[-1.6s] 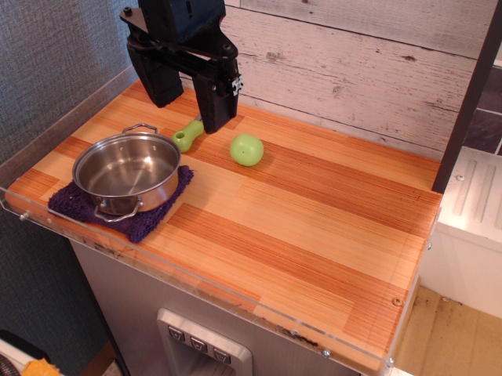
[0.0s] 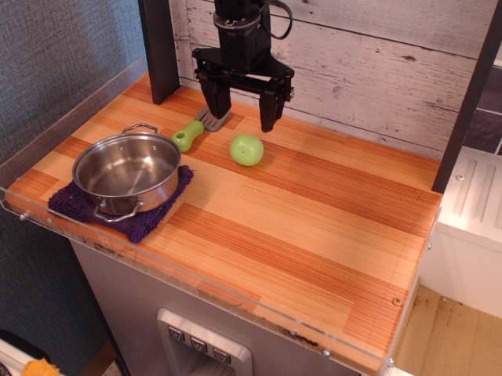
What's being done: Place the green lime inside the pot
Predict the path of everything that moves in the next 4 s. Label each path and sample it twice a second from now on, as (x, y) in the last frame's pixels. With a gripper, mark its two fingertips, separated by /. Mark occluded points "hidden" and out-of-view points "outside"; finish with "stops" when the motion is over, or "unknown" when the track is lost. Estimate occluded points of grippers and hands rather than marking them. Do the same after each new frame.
green lime: (247, 150) (247, 150) (253, 150) (236, 118) (198, 67) (161, 120) (123, 174) (121, 174) (105, 175)
black robot gripper: (221, 114)/(267, 128) (220, 140)/(265, 154) (227, 157)/(266, 170) (211, 130)/(247, 139) (170, 81)/(213, 88) (129, 124)/(172, 132) (88, 167)/(131, 176) (129, 129)/(181, 139) (189, 105)/(242, 120)

